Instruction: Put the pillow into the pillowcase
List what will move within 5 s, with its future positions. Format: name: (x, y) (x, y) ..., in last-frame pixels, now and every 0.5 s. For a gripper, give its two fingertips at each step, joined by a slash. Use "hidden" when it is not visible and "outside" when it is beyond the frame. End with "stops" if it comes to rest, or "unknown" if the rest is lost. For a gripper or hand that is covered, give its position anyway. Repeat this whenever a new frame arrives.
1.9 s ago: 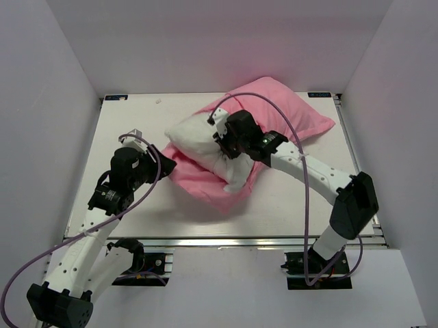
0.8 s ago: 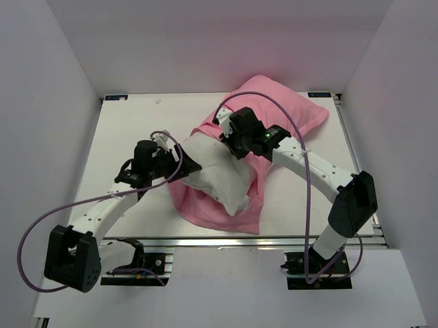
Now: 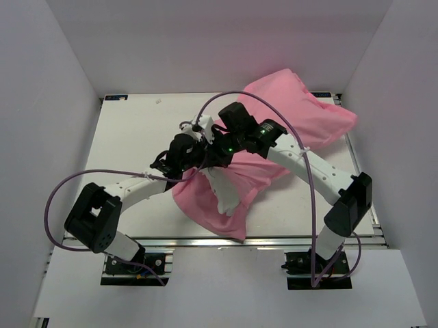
white pillow: (264, 142) (270, 152) (269, 149) (267, 148) (268, 145) (272, 141) (275, 139) (276, 138) (277, 138) (266, 138) (243, 139)
pink pillowcase: (259, 148) (272, 158) (271, 155) (271, 154) (272, 153) (277, 151) (281, 150) (283, 150) (284, 150) (270, 149) (242, 149)
robot's left gripper: (218, 157)/(226, 154) (195, 165)/(213, 155) (152, 188)/(170, 173) (147, 194)/(166, 178) (147, 192)/(166, 177) (179, 158)/(200, 149) (206, 154)/(223, 146) (220, 161)/(232, 152) (232, 155)/(232, 155) (199, 153)/(199, 153) (174, 167)/(174, 167)
robot's right gripper: (206, 165)/(206, 165) (202, 174)/(209, 162) (193, 169)/(207, 149) (202, 171)/(214, 154) (216, 162)/(216, 162) (232, 126)/(233, 125) (232, 130)/(233, 129) (230, 131)/(231, 131) (231, 136)/(232, 135) (228, 141)/(229, 141) (220, 145)/(220, 145)

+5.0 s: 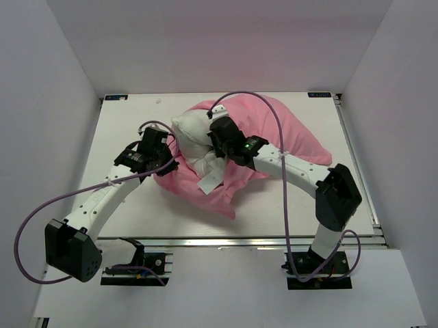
white pillow: (243, 139) (233, 138) (239, 136) (244, 133) (241, 135) (240, 135) (239, 135) (239, 135) (238, 135) (238, 135) hidden
pink pillowcase: (242, 149) (229, 148) (234, 147) (239, 136) (237, 140) (236, 143) (234, 143) (232, 144) (230, 145) (230, 145) (227, 149)
robot's left gripper: (174, 166)/(174, 166) (160, 168)/(160, 168) (154, 162)/(154, 162) (163, 110)/(163, 110) (161, 162)/(161, 162) (161, 160)/(161, 160) (157, 132)/(157, 132) (166, 130)/(166, 130) (155, 142)/(175, 130) (164, 158)/(178, 151) (172, 170)/(188, 163)
robot's right gripper: (221, 145)/(221, 145) (215, 143)/(216, 143) (220, 160)/(220, 159) (210, 161)/(211, 161) (185, 155)/(200, 142) (196, 152)/(200, 147) (199, 174)/(199, 174) (191, 152)/(198, 145) (201, 141)/(216, 128) (208, 145)/(208, 145) (184, 149)/(184, 149)

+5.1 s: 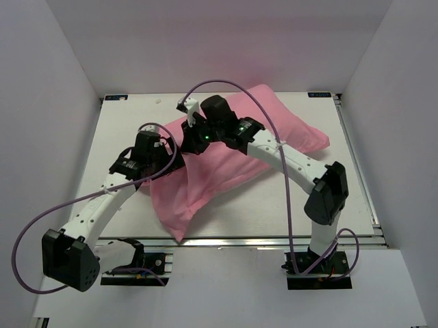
pink pillowcase: (227, 150) (222, 150) (220, 149) (220, 149) (220, 149) (219, 146) (218, 143) (217, 139) (212, 172) (178, 243) (191, 197)
robot's left gripper: (167, 170)/(186, 161) (140, 192)/(160, 178) (165, 234)/(183, 226) (165, 238)/(184, 229) (173, 230)/(192, 224) (176, 220)/(176, 220) (171, 208)/(171, 208) (159, 183)/(159, 183) (67, 117)/(67, 117) (93, 96)/(93, 96) (140, 100)/(140, 100)
robot's right gripper: (180, 150)/(180, 150) (176, 153)/(190, 140) (268, 121)/(287, 122) (296, 129)/(316, 135) (311, 132)/(330, 140) (322, 140)/(341, 151) (315, 142)/(327, 154) (326, 127)/(326, 127) outside (405, 62)/(405, 62) (332, 108)/(345, 109)

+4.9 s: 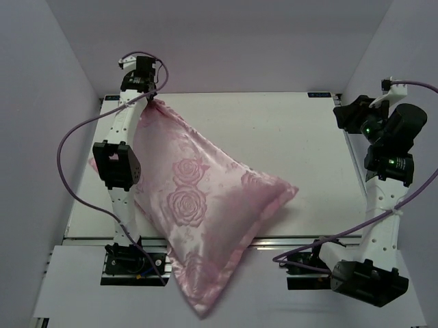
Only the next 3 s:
pink pillowcase: (191, 199) (192, 184) (188, 179) (210, 164) (226, 159) stops
robot's left gripper: (142, 100)/(142, 100) (108, 113)/(126, 98) (103, 132)/(123, 116) (107, 133)/(126, 117) (108, 132)/(127, 117) (105, 128)/(125, 113) (102, 129)/(123, 113)
robot's right gripper: (335, 108)/(345, 108) (278, 147)/(295, 146) (254, 179)/(266, 182) (282, 135)/(282, 135) (296, 116)/(318, 120) (313, 118)/(338, 124) (311, 136)/(335, 141)

